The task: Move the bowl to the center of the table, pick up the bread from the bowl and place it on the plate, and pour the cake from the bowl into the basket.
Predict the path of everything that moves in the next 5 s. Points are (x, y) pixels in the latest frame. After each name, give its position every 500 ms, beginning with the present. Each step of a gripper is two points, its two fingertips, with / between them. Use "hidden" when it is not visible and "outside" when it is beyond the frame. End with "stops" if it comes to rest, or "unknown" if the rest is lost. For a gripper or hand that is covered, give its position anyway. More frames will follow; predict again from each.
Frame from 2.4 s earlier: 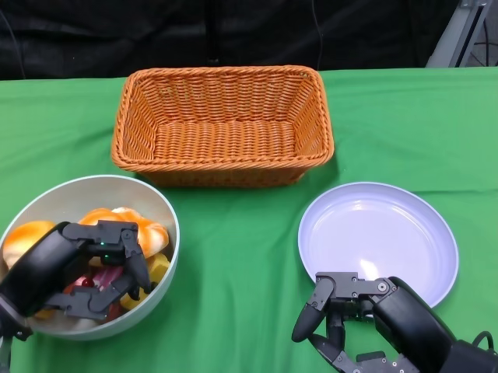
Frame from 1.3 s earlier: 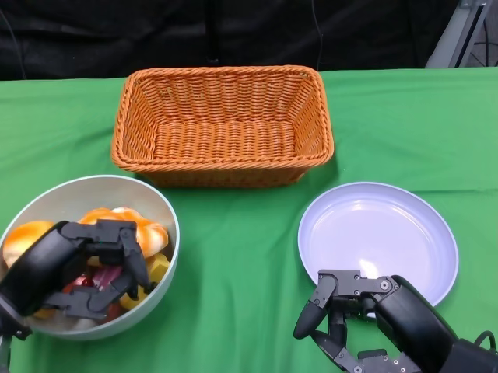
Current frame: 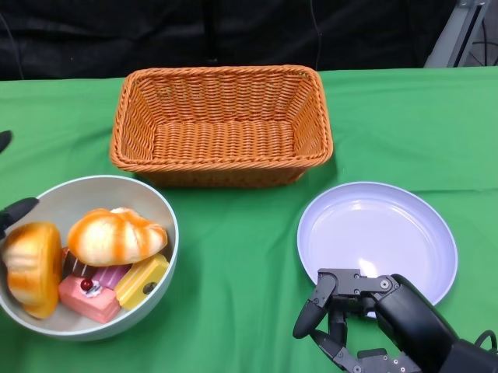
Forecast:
pale grey-blue bowl: (87, 257) (87, 257) (87, 257) (90, 257) (103, 262) (118, 265) (143, 268) (180, 270) (208, 274) (216, 276) (211, 275)
croissant bread: (118, 237) (118, 237) (118, 237) (124, 238) (136, 242) (150, 245) (173, 247) (207, 249) (230, 251) (238, 253) (235, 253)
ring-shaped croissant bread: (33, 268) (33, 268) (35, 269) (51, 270) (66, 277) (80, 280) (105, 282) (143, 283) (172, 290) (182, 296) (177, 294)
yellow striped cake: (142, 281) (142, 281) (142, 281) (144, 282) (158, 286) (173, 291) (195, 295) (227, 297) (254, 297) (265, 298) (261, 298)
pink cake with cherry: (89, 299) (89, 299) (89, 299) (93, 299) (106, 304) (119, 308) (140, 311) (171, 314) (200, 319) (211, 321) (207, 319)
magenta striped cake: (111, 271) (111, 271) (111, 271) (114, 272) (127, 276) (141, 280) (162, 283) (194, 285) (221, 287) (230, 288) (226, 288)
chocolate striped cake: (78, 263) (78, 263) (78, 263) (80, 263) (94, 268) (108, 272) (116, 274) hidden hidden hidden hidden
left black robot gripper: (37, 200)/(10, 134) (21, 207)/(0, 196) (31, 209)/(3, 193) (53, 212)/(39, 203) (68, 222)/(62, 210) (78, 218)/(76, 216) (92, 210)/(95, 219) (115, 208)/(121, 222) (138, 220)/(146, 227) (144, 226)/(142, 212) (118, 213)/(107, 173)
right black robot gripper: (311, 333)/(296, 336) (310, 331)/(294, 335) (308, 329)/(292, 333) (308, 329)/(292, 333) (307, 327)/(291, 331) (307, 326)/(291, 331) stops

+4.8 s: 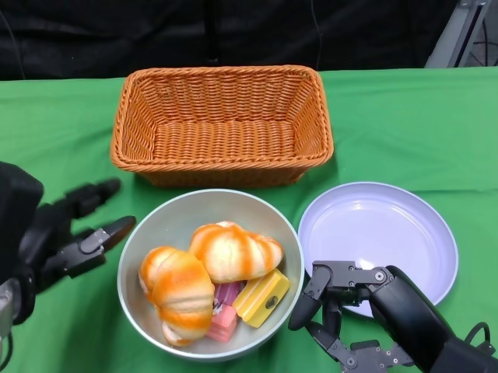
pale grey-blue bowl: (211, 275) (211, 275) (211, 275) (211, 275) (213, 274) (217, 273) (224, 272) (223, 277) stops
croissant bread: (235, 253) (235, 253) (235, 253) (235, 253) (235, 251) (236, 250) (234, 251) (231, 254) (235, 230) (261, 204) (323, 205)
ring-shaped croissant bread: (177, 294) (177, 294) (177, 294) (177, 294) (180, 295) (186, 296) (196, 297) (197, 308) (198, 307) stops
yellow striped cake: (261, 298) (261, 298) (261, 298) (261, 298) (264, 295) (266, 291) (271, 285) (273, 284) stops
pink cake with cherry: (207, 319) (207, 319) (207, 319) (207, 319) (211, 319) (217, 318) (225, 317) stops
magenta striped cake: (226, 288) (226, 288) (226, 288) (226, 288) (229, 285) (232, 281) (235, 276) stops
left black robot gripper: (135, 220)/(120, 183) (96, 203)/(91, 162) (93, 204)/(107, 191) (97, 207)/(108, 200) (94, 206)/(106, 198) (92, 204)/(103, 197) (92, 204)/(103, 197) (92, 204)/(103, 197) (91, 204)/(103, 197) (89, 203)/(102, 196) (84, 200)/(96, 193)
right black robot gripper: (307, 324)/(291, 329) (311, 325)/(293, 322) (335, 312)/(307, 265) (311, 310)/(282, 203) (278, 289)/(251, 201) (250, 275)/(223, 202) (241, 289)/(211, 217) (238, 292)/(201, 225) (235, 257)/(204, 208) (261, 235)/(239, 177) (322, 237)/(307, 176)

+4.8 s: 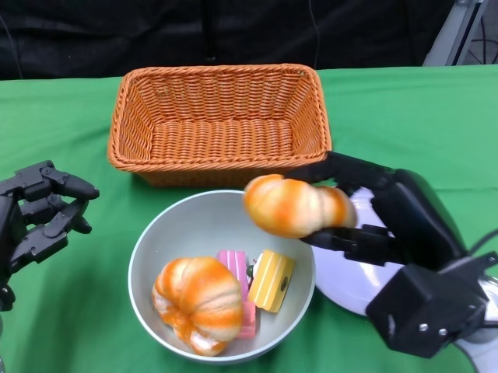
croissant bread: (299, 206) (352, 204) (371, 209) (355, 238) (355, 249) (354, 261) stops
left black robot gripper: (86, 201)/(99, 194) (81, 199)/(93, 193) (78, 201)/(91, 195) (77, 201)/(90, 195) (75, 201)/(89, 195) (74, 201)/(87, 194) (76, 203)/(89, 197) (80, 205)/(92, 198) stops
right black robot gripper: (300, 238)/(283, 176) (349, 234)/(336, 177) (365, 235)/(354, 184) (353, 257)/(333, 207) (357, 262)/(331, 191) (362, 267)/(330, 174) (321, 278)/(288, 175) (280, 292)/(246, 194) (254, 305)/(215, 221) (245, 316)/(203, 238) (238, 324)/(192, 245)

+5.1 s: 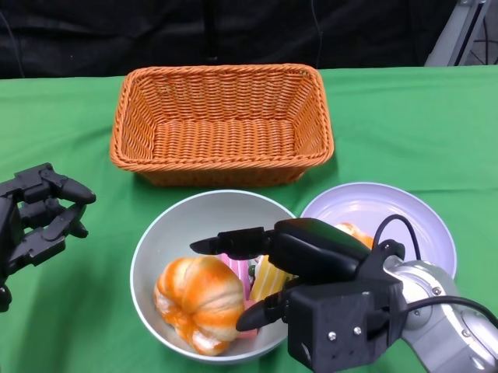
pale grey-blue bowl: (224, 277) (224, 277) (224, 277) (222, 277) (210, 280) (215, 274) stops
ring-shaped croissant bread: (200, 305) (199, 305) (198, 305) (195, 307) (193, 315) (191, 301) (181, 263) (180, 258) (202, 244) (227, 220) (259, 201)
yellow striped cake: (273, 281) (273, 281) (273, 281) (271, 281) (260, 279) (263, 275) stops
pink cake with cherry: (227, 319) (227, 319) (227, 319) (227, 319) (226, 316) (223, 313) (216, 319) stops
magenta striped cake: (234, 276) (234, 276) (234, 276) (232, 277) (219, 276) (223, 272) stops
right black robot gripper: (237, 326)/(190, 246) (236, 335)/(185, 256) (237, 337)/(182, 260) (223, 333)/(172, 265) (214, 321)/(169, 288) (214, 298)/(177, 262) (205, 267)/(174, 225) (207, 258)/(178, 215) (230, 247)/(204, 203) (259, 227)/(238, 181) (291, 211)/(279, 166)

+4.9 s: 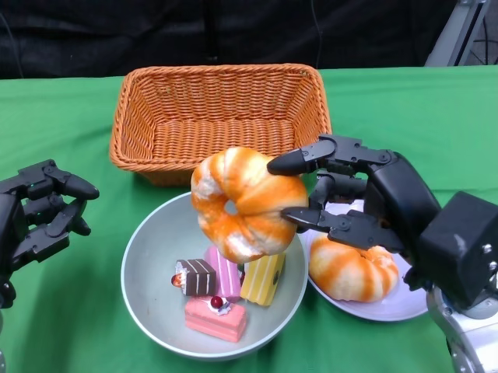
ring-shaped croissant bread: (249, 204) (301, 190) (355, 182) (376, 198) (380, 211) (378, 215) (375, 219) stops
left black robot gripper: (86, 201)/(99, 194) (84, 201)/(97, 194) (80, 200)/(92, 194) (78, 197)/(91, 191) (76, 197)/(90, 191) (75, 197)/(89, 190) (75, 197)/(89, 190) (75, 196)/(89, 190) (79, 197)/(92, 190) (97, 222)/(113, 184) (110, 295)/(152, 208)
right black robot gripper: (281, 213)/(267, 167) (331, 205)/(326, 159) (379, 202)/(380, 159) (394, 213)/(396, 172) (403, 222)/(402, 186) (412, 224)/(409, 186) (415, 222)/(409, 179) (417, 202)/(421, 144) (381, 202)/(372, 149) (369, 225)/(353, 217) (372, 218)/(363, 212)

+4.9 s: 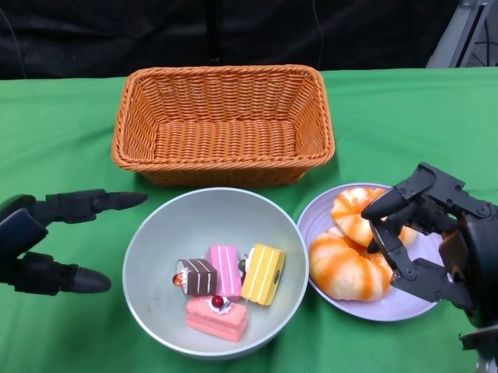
pale grey-blue bowl: (215, 274) (215, 274) (213, 271) (212, 268) (216, 263) (220, 260) (228, 249) (244, 214) (261, 179) (276, 134) (283, 83)
yellow striped cake: (263, 275) (263, 275) (263, 273) (263, 272) (263, 263) (260, 259) (263, 249) (282, 214) (301, 178) (316, 126) (314, 68)
pink cake with cherry: (216, 319) (216, 319) (215, 316) (214, 313) (219, 308) (222, 304) (225, 291) (244, 255) (262, 219) hidden hidden
magenta striped cake: (223, 272) (223, 272) (225, 270) (226, 269) (226, 264) (223, 261) (225, 252) (242, 220) (260, 188) (277, 143) (287, 111)
chocolate striped cake: (195, 277) (195, 277) (195, 275) (195, 272) (198, 269) (198, 269) (202, 259) (218, 226) (233, 193) (251, 146) (262, 113)
left black robot gripper: (111, 284)/(147, 197) (107, 337)/(170, 249) (126, 334)/(180, 271) (146, 331)/(190, 293) (162, 331)/(200, 307) (165, 330)/(198, 298) (164, 312)/(190, 266) (181, 276)/(203, 238) (197, 240)/(216, 211) (220, 190)/(234, 157) (248, 134)/(256, 93)
right black robot gripper: (372, 220)/(362, 214) (373, 212)/(366, 204) (375, 207)/(368, 199) (376, 202)/(370, 193) (377, 202)/(370, 192) (378, 204)/(370, 194) (377, 206)/(369, 197) (375, 208)/(367, 199) (373, 210)/(364, 201) (370, 214)/(362, 206) (367, 220)/(360, 212)

